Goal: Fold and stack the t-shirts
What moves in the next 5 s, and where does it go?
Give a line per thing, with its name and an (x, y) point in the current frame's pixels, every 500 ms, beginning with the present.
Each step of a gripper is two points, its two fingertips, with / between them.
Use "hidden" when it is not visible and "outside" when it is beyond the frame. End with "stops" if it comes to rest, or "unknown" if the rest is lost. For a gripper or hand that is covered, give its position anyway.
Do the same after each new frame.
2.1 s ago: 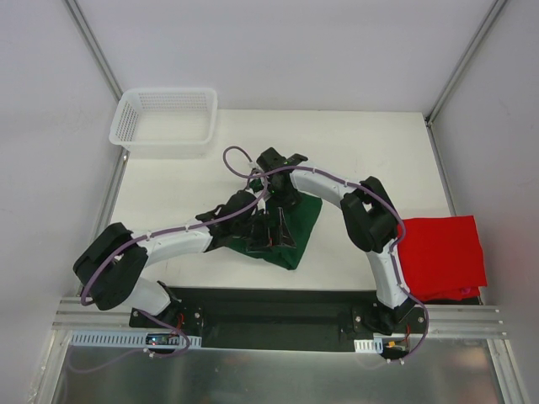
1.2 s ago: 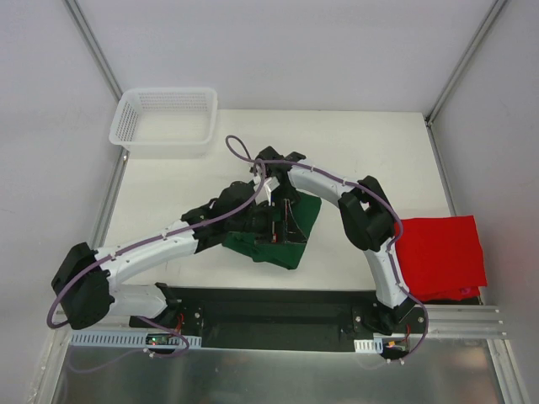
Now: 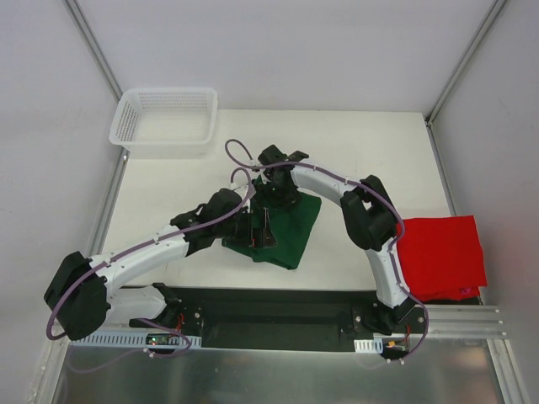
robot's left gripper: (251, 241)/(276, 242) (248, 244)/(273, 245) (254, 232)/(279, 235) (259, 233)/(283, 238) (257, 238)/(281, 243) (249, 244)/(274, 250) (250, 241)/(275, 248) (232, 233)/(259, 235) (239, 216)/(266, 219) (226, 216)/(254, 217) (217, 213)/(246, 213)
robot's right gripper: (265, 222)/(286, 211) (265, 219)/(288, 209) (270, 213)/(292, 205) (270, 213)/(292, 205) (272, 208)/(295, 199) (272, 198)/(294, 190) (282, 203)/(304, 196) (291, 214)/(316, 209) (295, 221)/(321, 219) (298, 212)/(324, 210) (296, 203)/(322, 196)

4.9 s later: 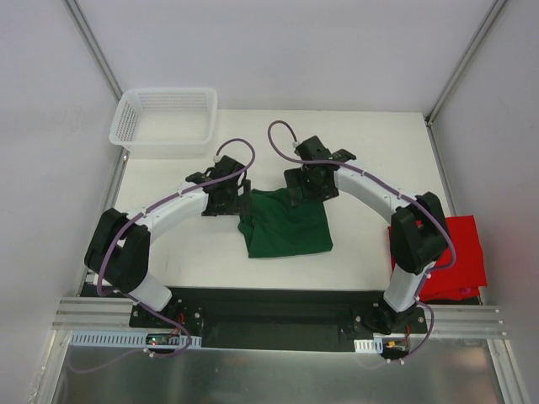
robot's left gripper: (216, 213)/(245, 212) (217, 218)/(246, 218) (222, 218)/(249, 218) (224, 212)/(251, 213) (217, 223)/(246, 223) (218, 242)/(247, 241) (219, 245)/(249, 244) (233, 238)/(260, 239) (239, 241)/(254, 241) (242, 244)/(255, 244) (250, 245)/(250, 245)
robot's right gripper: (295, 205)/(321, 199) (300, 205)/(325, 195) (303, 208)/(328, 199) (302, 216)/(327, 205) (287, 200)/(313, 188) (263, 191)/(283, 179) (254, 193)/(268, 184) (254, 195)/(267, 186) (253, 204)/(265, 196) (255, 201)/(261, 197) (258, 200)/(259, 200)

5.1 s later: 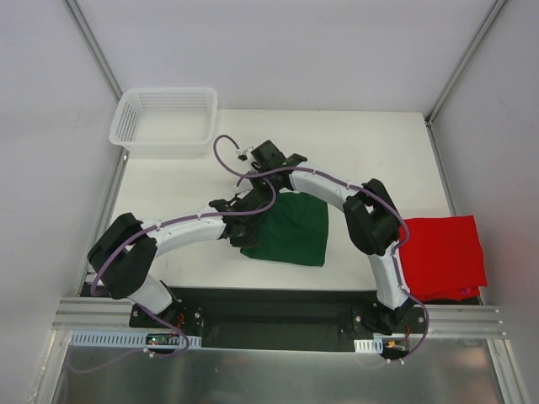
robot's left gripper: (250, 245)/(250, 245) (252, 248)/(253, 248) (253, 249)/(253, 249) (253, 250)/(253, 250) (252, 251)/(252, 251) (250, 253)/(251, 253) (250, 254)/(251, 254) (249, 254)/(250, 254) (235, 254)/(249, 256) (221, 235)/(252, 240) (241, 214)/(270, 224)
robot's right gripper: (258, 200)/(259, 200) (255, 198)/(255, 198) (256, 198)/(263, 194) (251, 196)/(261, 189) (245, 194)/(248, 192) (241, 197)/(251, 189) (249, 195)/(250, 195) (247, 194)/(247, 194) (242, 199)/(256, 187) (258, 190)/(280, 174) (282, 188)/(307, 175)

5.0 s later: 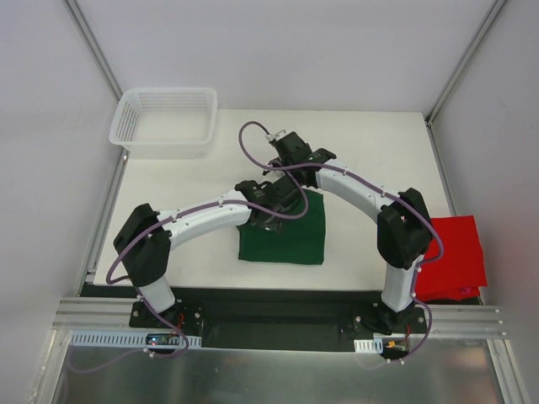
folded green t-shirt: (282, 226) (282, 226) (282, 226) (277, 224) (272, 222) (266, 221) (260, 221) (257, 221) (255, 222) (230, 225) (204, 229)
robot's left gripper: (241, 214)/(270, 224) (251, 217)/(278, 228) (244, 208)/(272, 216) (240, 213)/(267, 220) (228, 208)/(255, 213) (198, 214)/(227, 214) (214, 197)/(245, 197) (243, 215)/(272, 217) (237, 225)/(265, 225) (200, 228)/(227, 220) (169, 235)/(197, 226)
robot's right gripper: (282, 188)/(307, 175) (299, 200)/(325, 189) (319, 198)/(347, 194) (313, 210)/(341, 208) (306, 209)/(333, 206) (303, 210)/(329, 206) (302, 210)/(329, 205) (339, 207)/(368, 209) (349, 210)/(379, 213) (340, 214)/(369, 217) (333, 213)/(361, 215)

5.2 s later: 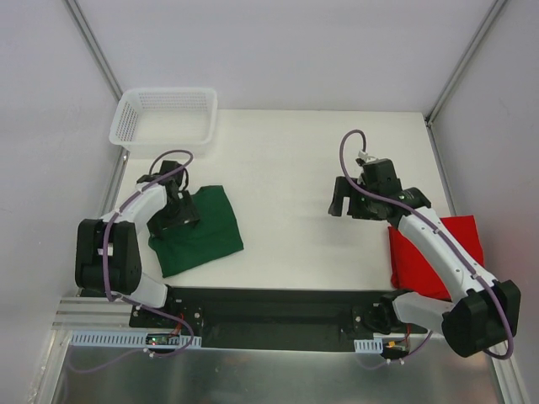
folded green t-shirt: (195, 230) (195, 230) (195, 230) (193, 229) (174, 227) stops
folded red t-shirt: (438, 258) (438, 258) (438, 258) (438, 258) (438, 258) (438, 258) (438, 258) (438, 258) (437, 256) (432, 243) (403, 221)
robot's left gripper: (162, 237)/(190, 227) (163, 215)/(194, 206) (177, 231)/(206, 226) (174, 232)/(203, 227) (154, 233)/(182, 221) (148, 223)/(176, 211) (207, 217)/(237, 218) (221, 220)/(249, 223) stops
robot's right gripper: (330, 211)/(357, 213) (323, 208)/(350, 211) (320, 206)/(347, 207) (317, 207)/(344, 208) (314, 208)/(340, 209) (317, 208)/(345, 208) (367, 210)/(399, 214) (412, 233)/(443, 249) (433, 246)/(455, 271) (430, 241)/(446, 267) (392, 204)/(414, 223)

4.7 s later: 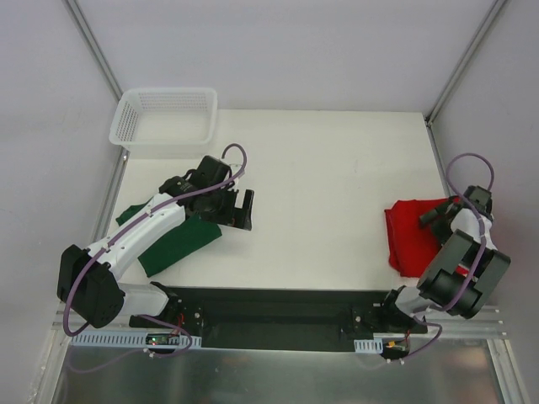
folded red t-shirt: (430, 237) (379, 207) (340, 192) (304, 183) (296, 190) (296, 201) stops
robot's left gripper: (224, 221)/(251, 227) (219, 223)/(247, 229) (214, 228)/(242, 234) (209, 233)/(237, 238) (204, 234)/(233, 239) (204, 234)/(233, 238) (196, 228)/(226, 229) (154, 229)/(183, 213) (159, 246)/(185, 226) (171, 237)/(195, 217) (155, 234)/(173, 209)
robot's right gripper: (422, 226)/(440, 249) (370, 195)/(392, 212) (334, 187)/(353, 207) (297, 174)/(312, 196) (274, 182)/(291, 202) (284, 197)/(306, 213) (278, 182)/(303, 196) (242, 167)/(267, 165) (228, 185)/(246, 187) (228, 195)/(246, 194) (227, 200)/(244, 201)

